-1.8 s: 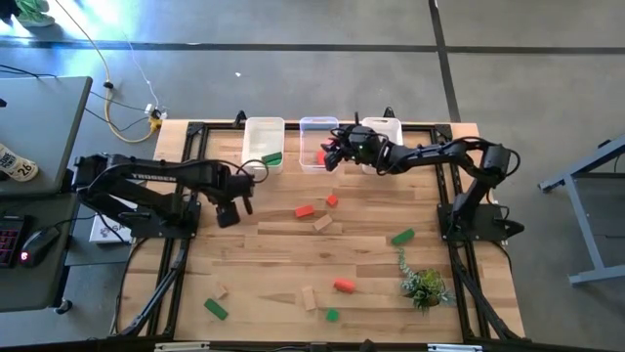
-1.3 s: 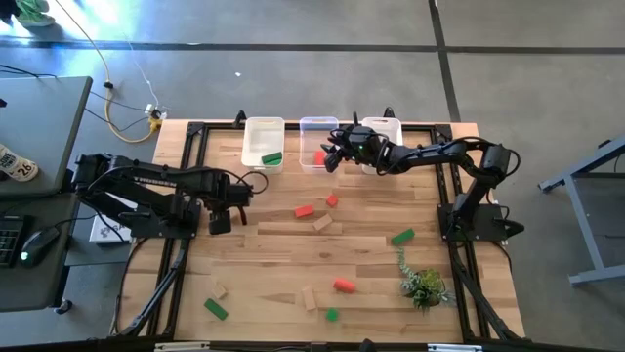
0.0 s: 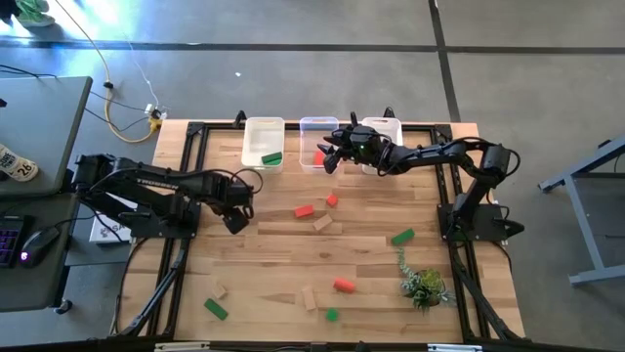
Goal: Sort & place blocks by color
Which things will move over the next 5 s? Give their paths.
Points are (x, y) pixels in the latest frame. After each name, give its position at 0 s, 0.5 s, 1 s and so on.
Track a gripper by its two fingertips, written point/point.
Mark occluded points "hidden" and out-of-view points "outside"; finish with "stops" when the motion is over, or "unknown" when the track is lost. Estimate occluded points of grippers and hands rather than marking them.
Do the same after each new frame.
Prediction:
robot's left gripper: (227, 208)/(233, 216) (227, 210)/(233, 218) (229, 211)/(232, 216) (231, 211)/(233, 214) (228, 207)/(233, 216) (225, 206)/(231, 216) (231, 210)/(237, 219) (220, 211)/(230, 218) (218, 215)/(228, 221) (222, 214)/(227, 219) (251, 215)/(255, 220)
robot's right gripper: (318, 145)/(323, 139) (318, 145)/(323, 139) (317, 145)/(323, 139) (318, 145)/(323, 139) (318, 145)/(323, 139) (318, 145)/(323, 139) (318, 145)/(323, 139) (317, 149)/(322, 143) (318, 150)/(323, 144) (318, 150)/(323, 144) (311, 174)/(311, 168)

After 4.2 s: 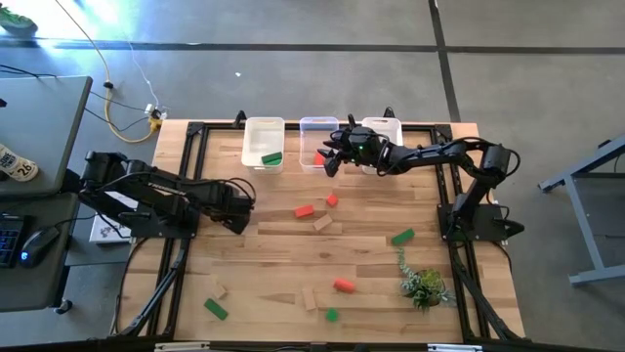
plain wooden cube: hidden hidden (274, 217) (276, 213) (274, 202) (276, 193) (279, 187) (282, 183) stops
robot's left gripper: (218, 214)/(227, 220) (224, 214)/(228, 218) (266, 218)/(269, 223) (280, 214)/(281, 220) (279, 195)/(280, 202) (276, 187)/(277, 194) (282, 182)/(283, 190) stops
robot's right gripper: (318, 150)/(323, 144) (315, 156)/(319, 149) (309, 191)/(307, 184) (304, 200)/(304, 197) (293, 195)/(292, 191) (291, 186)/(294, 179) (291, 173)/(297, 167) (289, 178)/(296, 173) (285, 182)/(291, 177) (282, 185)/(288, 181) (278, 183)/(284, 180)

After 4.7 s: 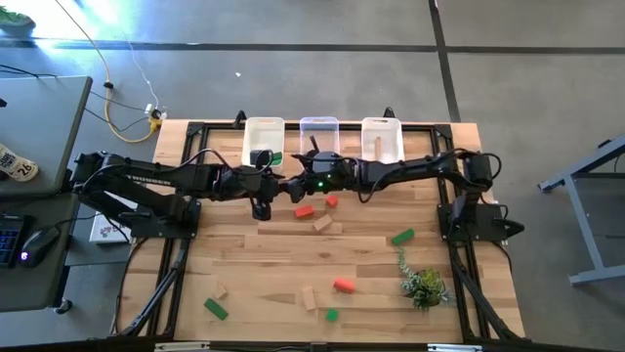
plain wooden cube: (282, 182) (286, 180) (290, 177) (304, 172) (334, 162) (352, 156) hidden hidden hidden hidden (391, 159)
robot's right gripper: (278, 187)/(284, 183) (280, 182)/(284, 179) (282, 181)/(286, 179) (298, 176)/(302, 173) (339, 156)/(344, 151) (377, 147)/(383, 143) (380, 149)/(388, 143) (376, 160)/(385, 153) (361, 199)/(369, 190) (352, 235)/(358, 225) (346, 265)/(351, 251)

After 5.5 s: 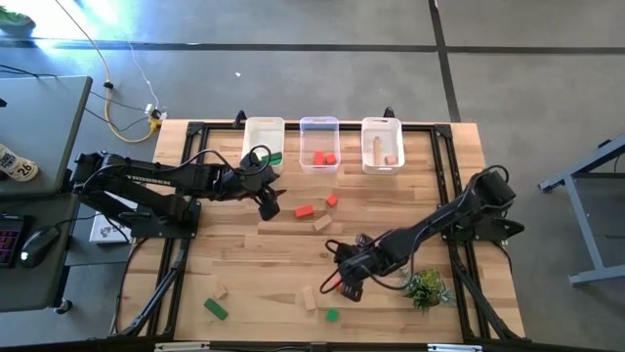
red cylinder: (344, 286) hidden hidden hidden (321, 197) (317, 149) (317, 134) (314, 143) (313, 142) (316, 135) (319, 131)
robot's left gripper: (280, 177)/(285, 190) (280, 178)/(286, 191) (280, 178)/(286, 191) (281, 180)/(286, 193) (275, 187)/(280, 200) (262, 206)/(265, 218) (262, 216)/(266, 229) (279, 207)/(282, 220) (278, 207)/(281, 220) (277, 211)/(280, 224) (272, 238)/(271, 252)
robot's right gripper: (342, 279)/(347, 265) (343, 288)/(348, 275) (345, 287)/(348, 278) (334, 262)/(336, 256) (317, 202)/(320, 197) (316, 140)/(320, 137) (315, 141)/(319, 138) (315, 144)/(322, 137) (313, 142)/(321, 135) (315, 151)/(324, 144) (312, 160)/(320, 152)

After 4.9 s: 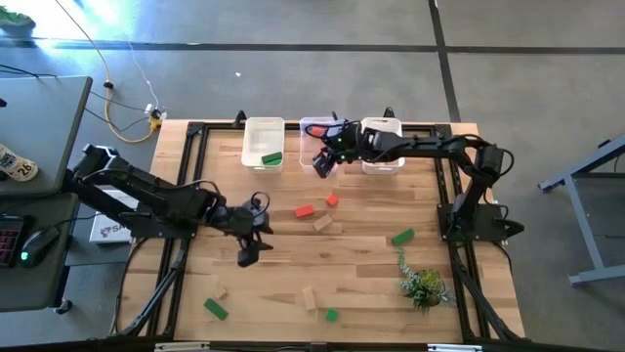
robot's left gripper: (273, 234)/(273, 247) (261, 261)/(258, 276) (252, 276)/(248, 292) (230, 300)/(225, 315) (219, 306)/(214, 320) (221, 301)/(217, 315) (221, 303)/(219, 309) (227, 305)/(226, 312) (251, 286)/(250, 292) (286, 228)/(287, 234) (279, 167)/(282, 172)
robot's right gripper: (313, 159)/(321, 151) (310, 166)/(317, 158) (310, 169)/(317, 160) (310, 168)/(317, 159) (310, 168)/(317, 159) (310, 169)/(317, 160) (310, 169)/(317, 160) (308, 172)/(314, 163) (320, 166)/(325, 155) (334, 167)/(338, 155) (333, 177)/(338, 166)

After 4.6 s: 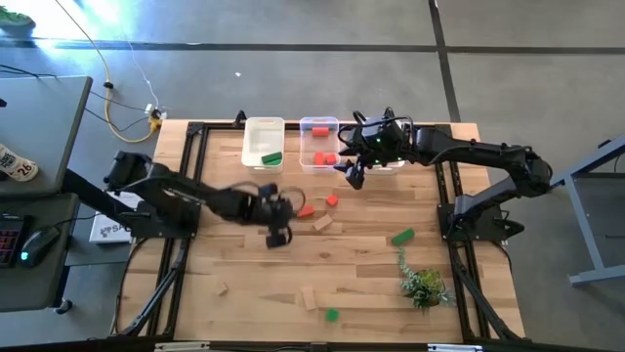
red cube: (332, 200) (332, 200) (332, 200) (332, 200) hidden hidden hidden hidden hidden (319, 179) (318, 146)
robot's left gripper: (287, 213)/(288, 219) (276, 162)/(279, 166) (267, 148)/(270, 152) (265, 147)/(270, 152) (265, 148)/(272, 154) (272, 157)/(278, 163) (271, 155)/(277, 162) (271, 155)/(277, 162) (271, 155)/(278, 162) (278, 154)/(285, 161) (288, 172)/(294, 180)
robot's right gripper: (334, 168)/(339, 156) (333, 181)/(337, 170) (331, 202)/(335, 190) (326, 197)/(332, 185) (326, 194)/(333, 183) (327, 197)/(336, 189) (329, 203)/(337, 195) (331, 204)/(335, 199) (327, 204)/(331, 199) (312, 182)/(316, 178) (316, 149)/(320, 146)

